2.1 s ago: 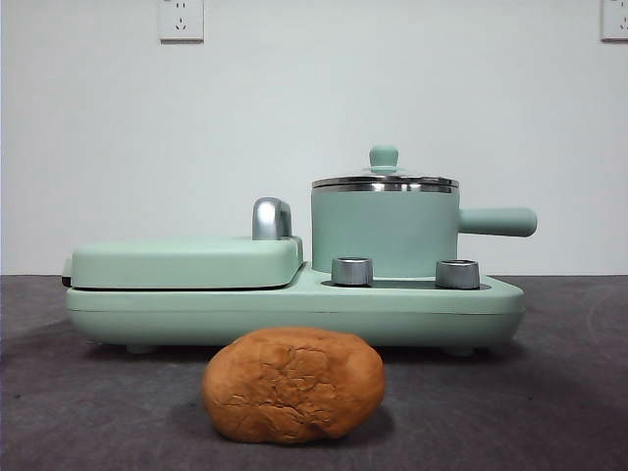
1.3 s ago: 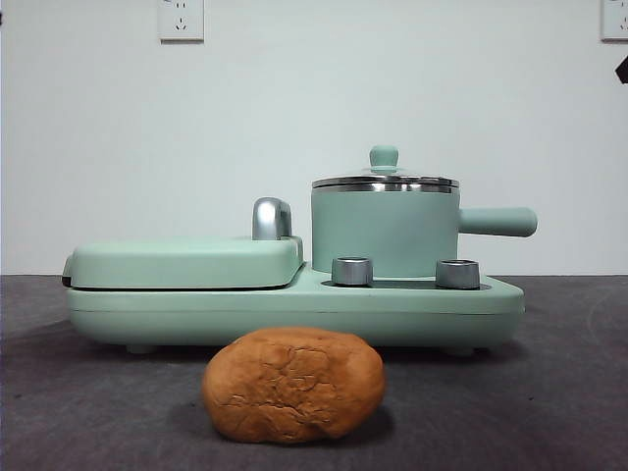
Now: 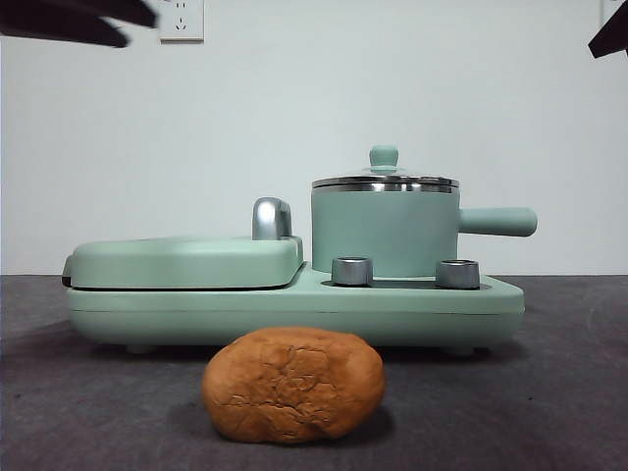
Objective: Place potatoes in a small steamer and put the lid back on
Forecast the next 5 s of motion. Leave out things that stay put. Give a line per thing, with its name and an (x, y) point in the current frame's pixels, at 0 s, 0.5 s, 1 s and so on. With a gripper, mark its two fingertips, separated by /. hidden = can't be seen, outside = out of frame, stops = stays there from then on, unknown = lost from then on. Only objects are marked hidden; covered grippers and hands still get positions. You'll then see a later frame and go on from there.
glass lid with green knob: (385, 174) (385, 174) (385, 174) (385, 174) (385, 174) (385, 174) (385, 173) (374, 146) (336, 68) (273, 20) (184, 24)
left gripper: (129, 42)/(158, 23) (257, 68)/(287, 52) (340, 89)/(371, 74) (375, 140)/(406, 129) (379, 163)/(405, 155) (396, 164)/(405, 159) (398, 163)/(405, 158) (385, 133)/(393, 127) (349, 48)/(357, 43) outside outside
right gripper: (591, 51)/(626, 56) (588, 51)/(626, 57) (587, 56)/(624, 62) (587, 56)/(624, 62) (587, 56)/(624, 62) (587, 56)/(624, 62) (587, 57)/(624, 63) (587, 59)/(624, 65) (583, 60)/(618, 65) (526, 67)/(551, 80) (441, 161)/(465, 172)

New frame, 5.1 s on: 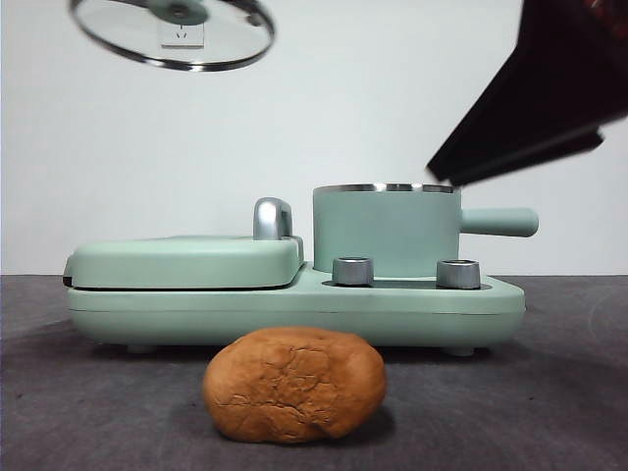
glass lid with green knob: (173, 25) (101, 22) (91, 19) (88, 22) (87, 23) (87, 23) (87, 23) (87, 23) (87, 23) (87, 23) (85, 27)
brown potato: (293, 385) (293, 385) (293, 385) (306, 383) (383, 250) (460, 49) (422, 62) (385, 136) (378, 185) hidden hidden
right gripper: (431, 173)/(454, 184) (351, 246)/(383, 247) (279, 317)/(322, 306) (297, 369)/(343, 345) (389, 250)/(441, 236) (454, 38)/(510, 48) (414, 54)/(460, 61) (379, 135)/(419, 134) (372, 186)/(407, 182) (380, 210)/(411, 206) (388, 150)/(425, 152)

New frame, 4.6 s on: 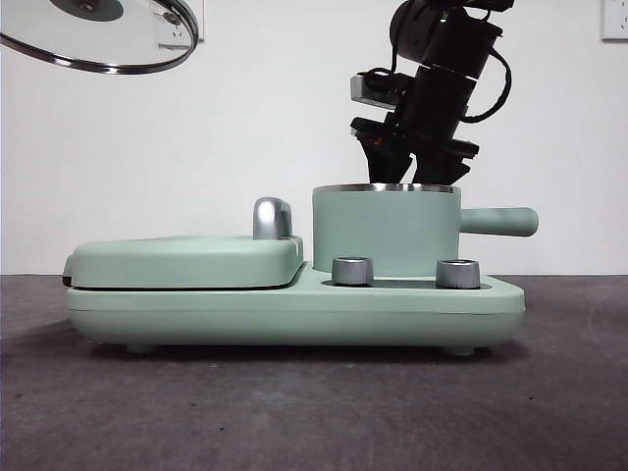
glass lid with green knob: (87, 23) (84, 28) (81, 31) (83, 28) (120, 8) (205, 18) (297, 54) (353, 106) (376, 142) (378, 157) (381, 167)
left gripper: outside outside outside outside outside outside (326, 34)/(335, 29) (364, 87)/(371, 82) (387, 129)/(394, 123) (389, 146)/(396, 140) (392, 158)/(399, 152)
right gripper: (381, 216)/(412, 211) (390, 130)/(428, 135) (395, 77)/(439, 87) outside outside outside outside outside outside outside outside

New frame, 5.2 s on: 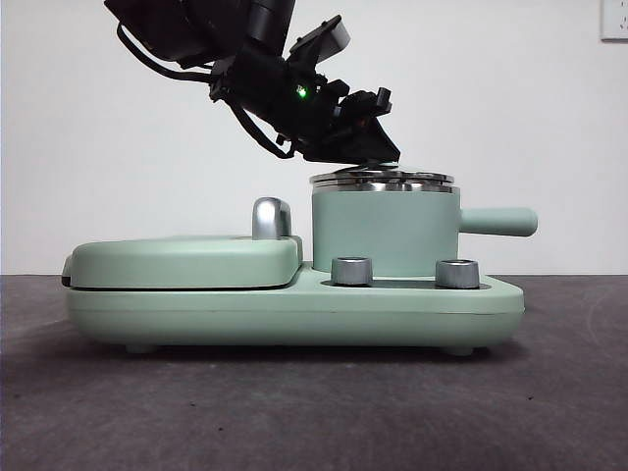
left gripper: (394, 161)/(400, 155) (398, 163)/(405, 157) (398, 164)/(405, 158) (398, 164)/(405, 158) (397, 165)/(404, 159) (397, 165)/(404, 159) (392, 165)/(405, 160) (370, 163)/(403, 158) (340, 135)/(371, 120) (246, 86)/(275, 61) (128, 76)/(161, 46)

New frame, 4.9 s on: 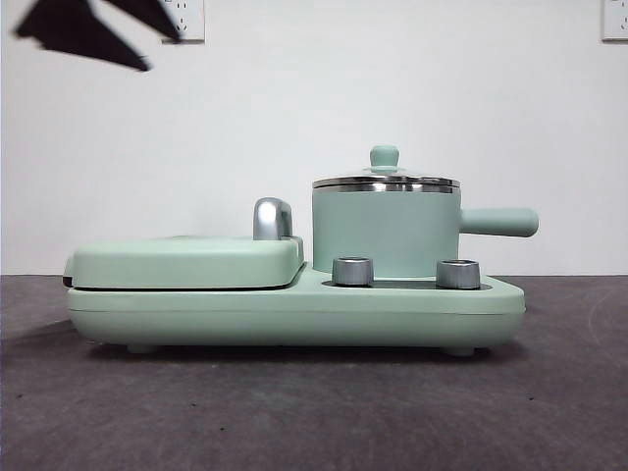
left gripper: (150, 69)/(181, 40) (44, 104)/(85, 68) (41, 83)/(59, 65) (39, 71)/(43, 63) outside outside outside outside outside outside outside

